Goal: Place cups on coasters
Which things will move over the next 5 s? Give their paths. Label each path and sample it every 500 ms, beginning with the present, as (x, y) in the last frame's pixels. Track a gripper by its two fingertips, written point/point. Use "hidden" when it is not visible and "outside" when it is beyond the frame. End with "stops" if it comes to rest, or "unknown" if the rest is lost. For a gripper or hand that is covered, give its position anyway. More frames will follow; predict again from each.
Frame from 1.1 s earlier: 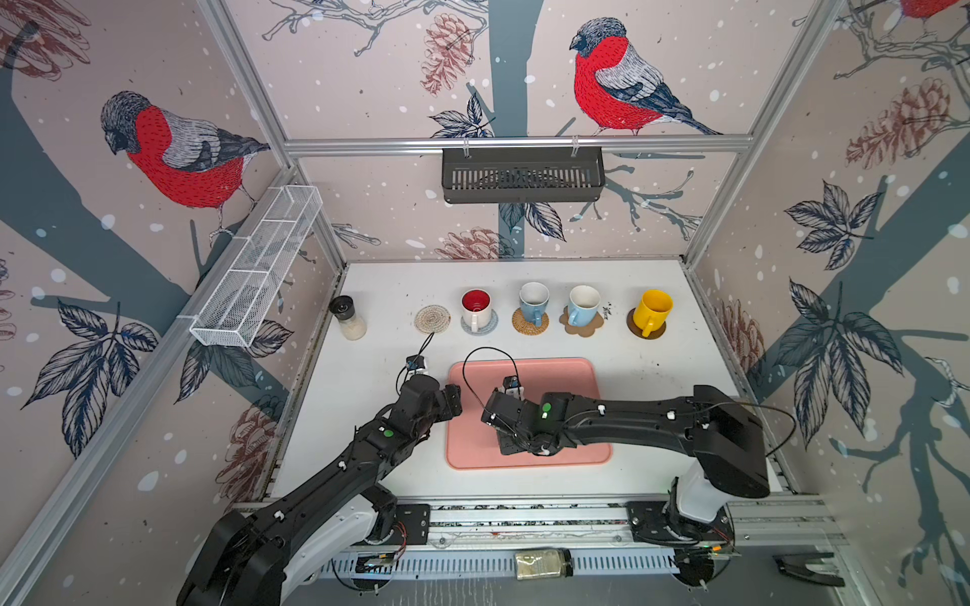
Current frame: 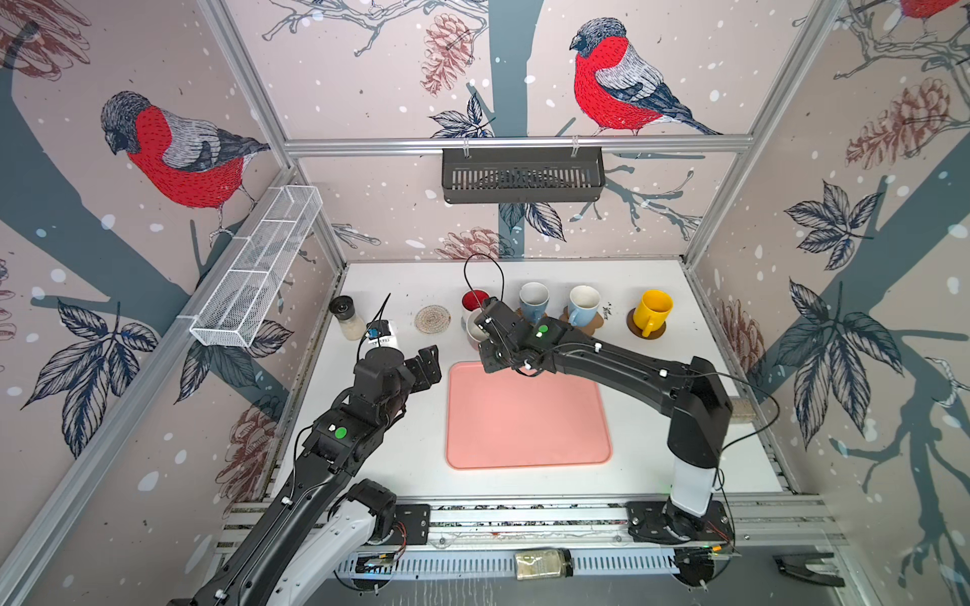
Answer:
lavender mug with white interior: (479, 330) (460, 315) (447, 311) (439, 310) (437, 310) stops
robot's right gripper: (487, 354)/(492, 352) (461, 329)/(467, 327) (450, 329)/(455, 327) (444, 324)/(448, 322) (437, 326)/(441, 324) (440, 328)/(445, 326) (435, 327)/(440, 324) (438, 321)/(443, 319) (436, 325)/(441, 323) (432, 322)/(439, 319) (425, 324)/(445, 316)

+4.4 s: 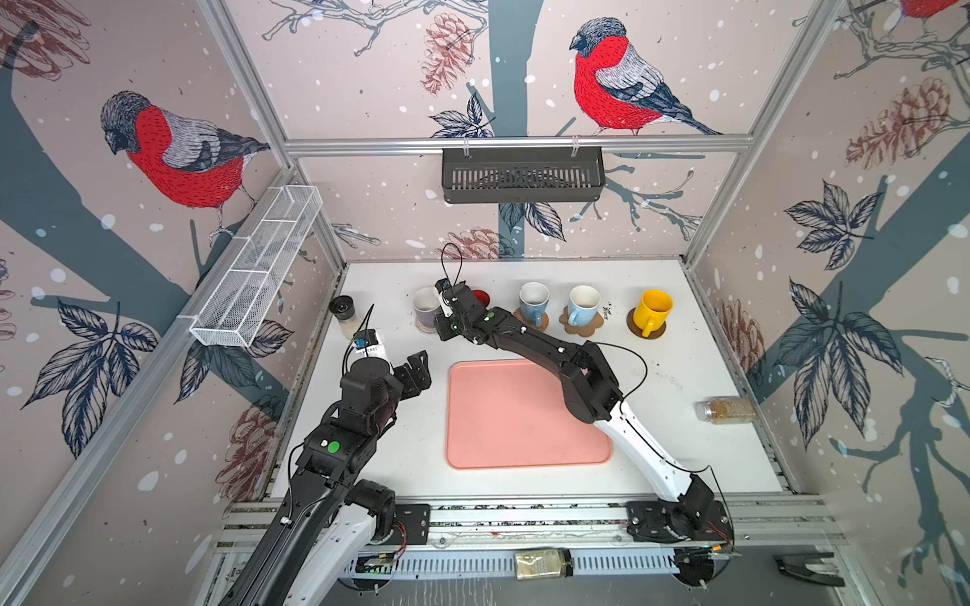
robot's left gripper: (391, 364)/(425, 353) (391, 363)/(425, 353) (391, 362)/(425, 352) (389, 361)/(424, 352) (385, 362)/(424, 351) (375, 356)/(415, 344) (372, 347)/(412, 335) (371, 350)/(412, 341) (359, 355)/(398, 346) (369, 356)/(407, 350) (372, 339)/(410, 335)
robot's right gripper: (433, 323)/(440, 321) (426, 324)/(444, 317) (422, 326)/(446, 316) (423, 320)/(448, 308) (442, 314)/(469, 300) (498, 310)/(533, 296) (569, 327)/(610, 318) (627, 344)/(671, 351) (681, 349)/(721, 372) (654, 349)/(695, 363) (654, 327)/(693, 339)

